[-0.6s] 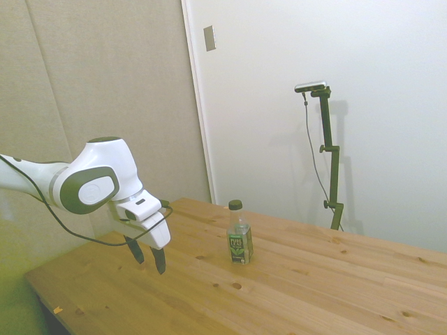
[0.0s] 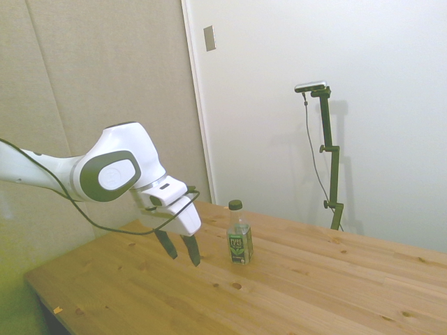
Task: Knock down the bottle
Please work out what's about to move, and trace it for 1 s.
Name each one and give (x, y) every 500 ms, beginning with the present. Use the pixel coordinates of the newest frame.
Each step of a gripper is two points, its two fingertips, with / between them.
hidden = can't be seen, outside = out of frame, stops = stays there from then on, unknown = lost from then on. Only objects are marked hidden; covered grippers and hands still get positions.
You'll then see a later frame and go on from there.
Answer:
gripper: (189, 263)/(170, 256) (227, 236)/(213, 233) (235, 221)/(229, 220)

